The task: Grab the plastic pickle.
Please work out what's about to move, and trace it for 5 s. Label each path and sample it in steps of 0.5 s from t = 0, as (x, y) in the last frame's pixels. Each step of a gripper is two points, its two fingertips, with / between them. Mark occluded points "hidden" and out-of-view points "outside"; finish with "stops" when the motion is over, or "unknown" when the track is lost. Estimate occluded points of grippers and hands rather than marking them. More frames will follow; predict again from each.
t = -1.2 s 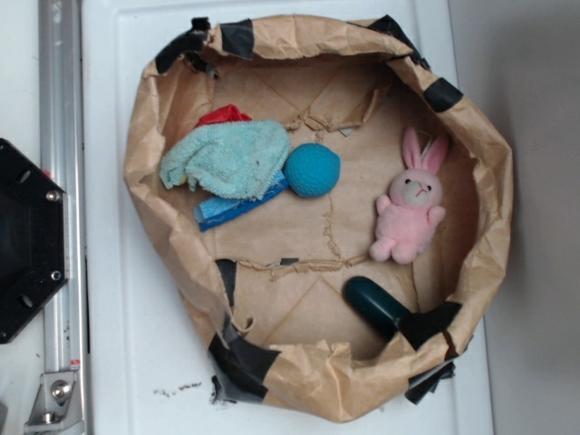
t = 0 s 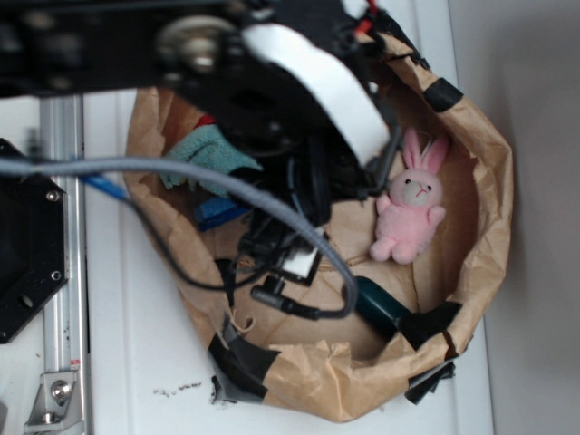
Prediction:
dark green plastic pickle: (382, 313) (382, 313) (382, 313) hidden hidden hidden (373, 316) hidden hidden hidden (426, 324)
pink plush bunny: (410, 201) (410, 201) (411, 204) (412, 208) (408, 202) (405, 190) (407, 196) (407, 202) (405, 204) (398, 194) (393, 188)
black robot gripper: (249, 186)/(304, 181) (289, 240)/(338, 219) (326, 290)/(372, 257) (355, 327)/(399, 292) (347, 322)/(390, 289) (316, 290)/(365, 258) (292, 247)/(347, 221) (329, 288)/(377, 258) (350, 324)/(393, 290) (329, 305)/(375, 273) (317, 295)/(364, 263)

